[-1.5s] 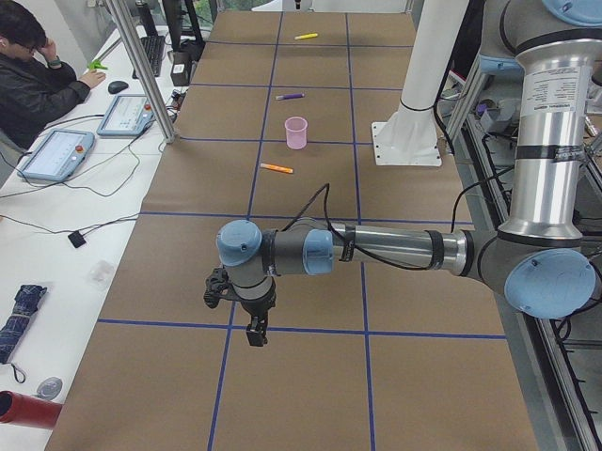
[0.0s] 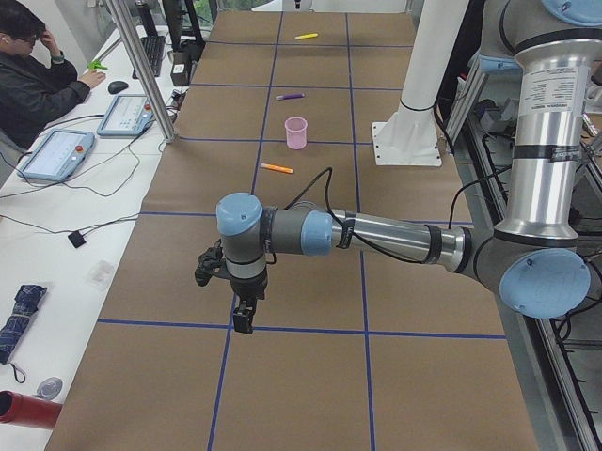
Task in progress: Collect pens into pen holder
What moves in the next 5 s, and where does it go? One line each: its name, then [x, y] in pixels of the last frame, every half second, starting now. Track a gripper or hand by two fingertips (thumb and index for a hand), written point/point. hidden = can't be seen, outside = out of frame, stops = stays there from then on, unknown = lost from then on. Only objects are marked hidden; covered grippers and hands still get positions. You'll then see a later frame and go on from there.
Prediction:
standing person's hand: outside outside outside outside [522, 182]/[530, 191] [537, 245]/[543, 255] [552, 311]/[557, 323] [541, 323]/[545, 334] [562, 343]/[566, 355] [547, 330]/[550, 342] [526, 312]/[528, 324]
robot's left gripper: [249, 332]/[261, 300] [243, 307]/[257, 278] [256, 277]/[267, 252] [297, 247]/[296, 224] [311, 238]/[306, 218] [306, 239]/[303, 220] [304, 246]/[303, 226] [305, 250]/[304, 230] [305, 252]/[304, 234] stops

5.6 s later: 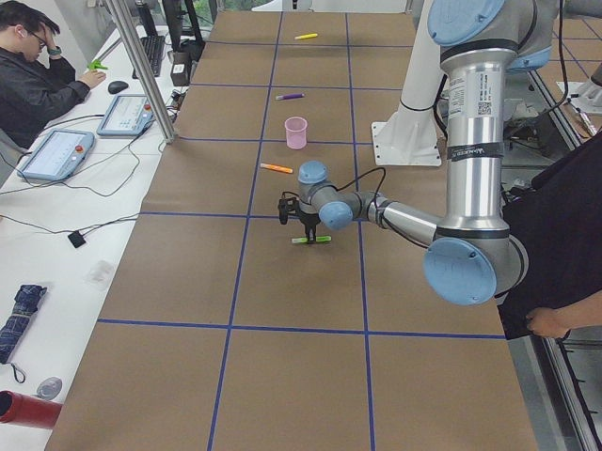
green pen: [311, 240] [290, 214] [268, 188] [252, 164] [252, 146] [252, 129] stops
standing person's hand: [527, 316]/[529, 327] [523, 307]/[523, 318] [518, 298]/[518, 308] [518, 294]/[517, 304] [525, 302]/[527, 312] [532, 310]/[537, 321] outside outside outside outside outside
robot's left gripper: [310, 243]/[309, 239] [302, 230]/[302, 226] [274, 202]/[274, 198] [248, 162]/[247, 157] [247, 138]/[247, 134] [250, 131]/[249, 126] stops
robot's right gripper: [296, 12]/[295, 5] [295, 11]/[294, 4] [295, 16]/[294, 9] [296, 18]/[294, 10] [294, 27]/[291, 19] [297, 34]/[294, 27] [300, 39]/[297, 32] [302, 40]/[299, 34] stops

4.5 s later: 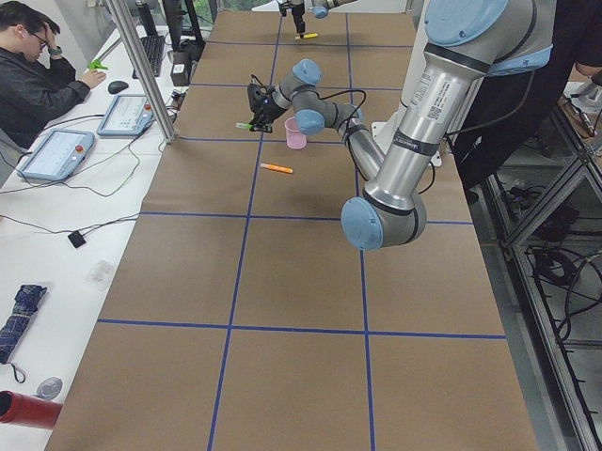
green pen: [253, 127] [253, 127] [254, 128] [255, 126] [260, 122] [265, 117] [270, 114] [275, 113] [280, 113] [285, 115] [290, 124]
yellow pen: [306, 37] [306, 37] [306, 37] [305, 36] [301, 34] [297, 32] [294, 30] [292, 30] stops
robot's left gripper: [251, 131]/[251, 127] [252, 131]/[251, 127] [252, 132]/[251, 128] [252, 132]/[252, 128] [254, 133]/[254, 129] [256, 122]/[256, 118] [267, 115]/[267, 111] [279, 110]/[279, 106] [279, 113]/[280, 110] [280, 115]/[280, 112] [280, 120]/[281, 116]
robot's right gripper: [303, 41]/[300, 36] [304, 42]/[301, 37] [304, 42]/[301, 38] [304, 42]/[302, 39] [302, 41]/[301, 40] [295, 36]/[295, 35] [290, 35]/[289, 33] stops

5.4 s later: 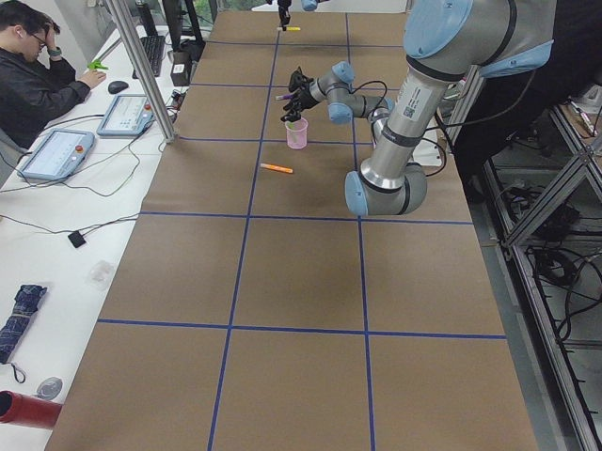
yellow pen: [289, 29] [283, 28] [277, 27] [271, 26] [273, 41] [275, 57] [278, 65] [280, 72] [282, 77] [283, 80] [284, 84]
seated person's left-side hand: [45, 39]/[48, 26] [34, 40]/[34, 28] [23, 42]/[21, 30] [12, 44]/[8, 32] [17, 49]/[13, 38] [22, 53]/[19, 44] [24, 54]/[21, 45] stops
robot's left gripper: [282, 120]/[284, 111] [281, 113]/[286, 96] [262, 124]/[266, 106] [255, 143]/[260, 127] [259, 157]/[263, 141] [260, 168]/[265, 153] [264, 170]/[270, 156] [266, 171]/[271, 159] [269, 171]/[273, 161] stops
robot's right gripper: [285, 33]/[285, 32] [280, 28]/[279, 27] [271, 24]/[271, 23] [267, 28]/[266, 27] [266, 42]/[265, 41] [270, 57]/[269, 56] [274, 68]/[273, 67] [275, 73]/[274, 73] [278, 79]/[277, 78] [280, 84]/[279, 83] [280, 84]/[278, 84]

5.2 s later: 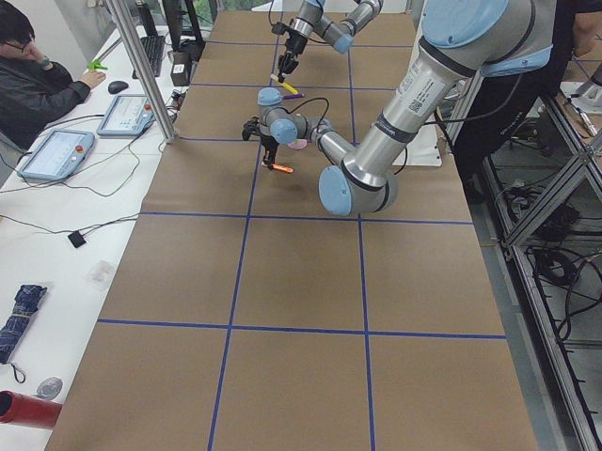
orange pen: [277, 167] [271, 160] [262, 152] [252, 145] [250, 144] [248, 143] [246, 137] [245, 128] [243, 118] [257, 123] [265, 120]
yellow pen: [284, 85] [283, 84] [284, 87] [286, 95] hidden hidden hidden hidden [295, 133] hidden hidden
robot's left gripper: [271, 169]/[273, 164] [269, 165]/[270, 162] [253, 154]/[254, 151] [244, 148]/[245, 144] [240, 146]/[241, 143] [240, 146]/[240, 143] [239, 146]/[240, 142] [240, 137]/[241, 134] [235, 119]/[236, 115] [249, 124]/[250, 120] [261, 116]/[263, 113]
robot's right gripper: [280, 84]/[278, 84] [280, 83]/[278, 83] [280, 85]/[279, 85] [282, 100]/[280, 99] [284, 113]/[282, 112] [286, 117]/[284, 116] [289, 119]/[283, 113] [286, 109]/[281, 101] [283, 94]/[282, 85] [277, 83]/[279, 73] [275, 83]/[279, 73]

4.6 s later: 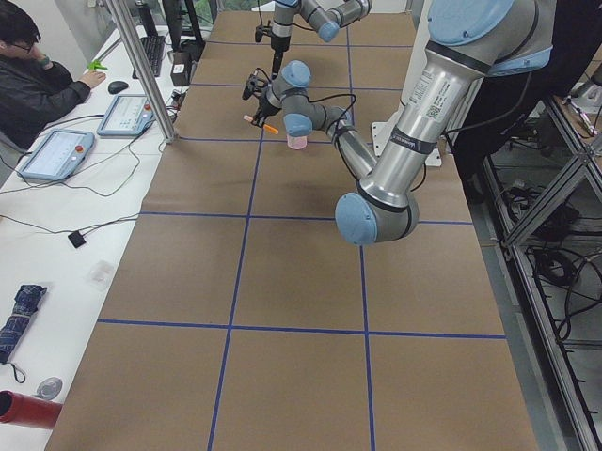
orange pen: [262, 125] [266, 118] [271, 111] [275, 107] stops
robot's left gripper: [253, 124]/[254, 120] [262, 114]/[263, 110] [266, 108]/[267, 104] [267, 106]/[268, 102] stops
robot's right gripper: [276, 82]/[279, 71] [276, 84]/[279, 74] [279, 89]/[280, 78] [282, 96]/[281, 86] [284, 98]/[282, 89] [286, 100]/[284, 92] [287, 101]/[286, 95] [287, 102]/[286, 96] [288, 102]/[287, 97] [287, 100]/[287, 98] [281, 91]/[281, 90]

